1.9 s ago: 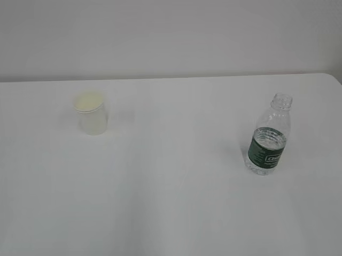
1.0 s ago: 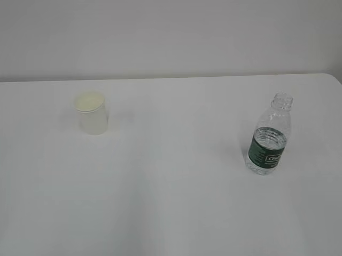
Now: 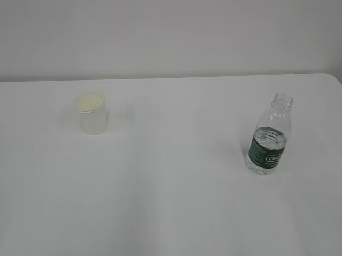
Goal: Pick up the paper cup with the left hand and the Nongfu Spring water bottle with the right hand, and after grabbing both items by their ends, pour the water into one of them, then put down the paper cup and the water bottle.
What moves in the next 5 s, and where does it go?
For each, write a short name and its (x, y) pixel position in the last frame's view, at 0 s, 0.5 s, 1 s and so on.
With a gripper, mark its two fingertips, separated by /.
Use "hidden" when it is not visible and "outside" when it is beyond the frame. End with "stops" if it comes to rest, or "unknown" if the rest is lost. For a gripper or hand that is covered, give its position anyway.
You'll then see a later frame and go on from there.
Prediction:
robot's left gripper: outside outside outside outside outside outside outside outside outside outside/(18, 159) (2, 154)/(29, 162)
robot's right gripper: outside outside outside outside outside outside (325, 90)/outside (322, 101)/outside (323, 134)/outside (317, 164)/outside (299, 171)/(332, 158)

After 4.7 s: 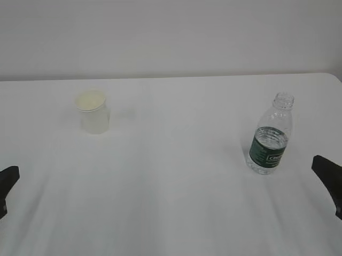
robot's left gripper: outside/(14, 169) (5, 151)/(32, 160) (19, 159)/(44, 169) (25, 170)/(48, 180) (17, 168)/(47, 179) (19, 153)/(51, 163) (26, 154)/(56, 163) stops
robot's right gripper: (314, 164)/outside (293, 167)/(326, 154) (285, 161)/(317, 151) (282, 173)/(313, 165) (279, 167)/(310, 159) (275, 155)/(305, 148) (265, 164)/(293, 157) (257, 157)/(284, 151) (250, 152)/(276, 146) (245, 148)/(270, 143) (243, 145)/(268, 140)

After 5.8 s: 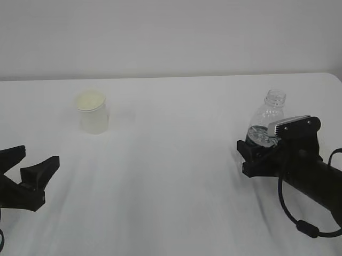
white paper cup: (92, 113) (92, 113) (92, 113) (92, 113) (92, 113) (92, 113) (92, 113) (93, 111) (99, 111) (107, 116) (115, 121)
clear water bottle with green label: (263, 134) (266, 115) (265, 117) (265, 117) (265, 117) (265, 117) (265, 117) (265, 117) (265, 117) (263, 118) (261, 119)
robot's left gripper: (28, 152)/(55, 160) (28, 144)/(56, 152) (52, 150)/(77, 159) (56, 131)/(77, 138) (68, 125)/(88, 132) (71, 118)/(93, 125) (79, 116)/(99, 121) (86, 110)/(106, 115) (95, 111)/(114, 116) (104, 113)/(119, 119) (114, 117)/(127, 127)
robot's right gripper: (239, 147)/(258, 141) (241, 130)/(260, 123) (241, 133)/(260, 124) stops

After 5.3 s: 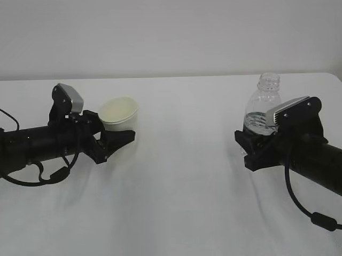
white paper cup: (120, 125) (143, 141) (166, 154) (174, 159) (176, 160) (176, 161) (177, 161) (177, 162) (177, 164) (177, 167) (178, 167)
clear water bottle with green label: (260, 119) (256, 125) (251, 131) (246, 127) (240, 122) (227, 118) (223, 112) (219, 106) (218, 106) stops
robot's left gripper: (121, 122)/(132, 133) (147, 141)/(156, 156) (167, 151)/(175, 170) (179, 157)/(186, 178) (179, 157)/(185, 178) (179, 157)/(185, 178) (179, 157)/(186, 178) (179, 158)/(186, 179) (180, 160)/(186, 182) (180, 164)/(186, 187) (181, 163)/(186, 186)
robot's right gripper: (237, 136)/(255, 127) (233, 141)/(250, 130) (231, 148)/(247, 136) (230, 151)/(245, 136) (223, 141)/(237, 124) (213, 137)/(224, 119) (209, 124)/(219, 104) (208, 120)/(216, 98) (208, 118)/(214, 95) (208, 115)/(212, 91) (209, 112)/(212, 89)

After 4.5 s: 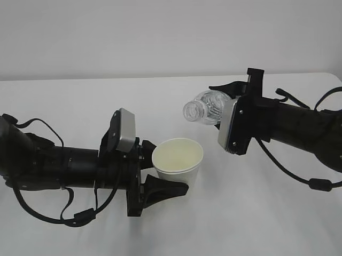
white paper cup: (177, 167) (178, 167) (178, 167) (178, 167) (178, 167) (178, 167) (178, 167) (182, 171) stops
robot's left gripper: (180, 164)/(186, 187) (181, 163)/(186, 186) (181, 163)/(186, 186) (181, 163)/(186, 186) (181, 164)/(186, 186) (181, 164)/(186, 186) (181, 164)/(186, 186) (186, 168)/(190, 191) stops
robot's right gripper: (208, 114)/(212, 91) (209, 112)/(212, 89) (208, 108)/(210, 85) (208, 105)/(209, 82) (209, 105)/(209, 83) (206, 103)/(206, 81) (206, 102)/(205, 80) (206, 102)/(205, 80) (206, 102)/(205, 80) (205, 100)/(205, 78) (205, 98)/(205, 76)

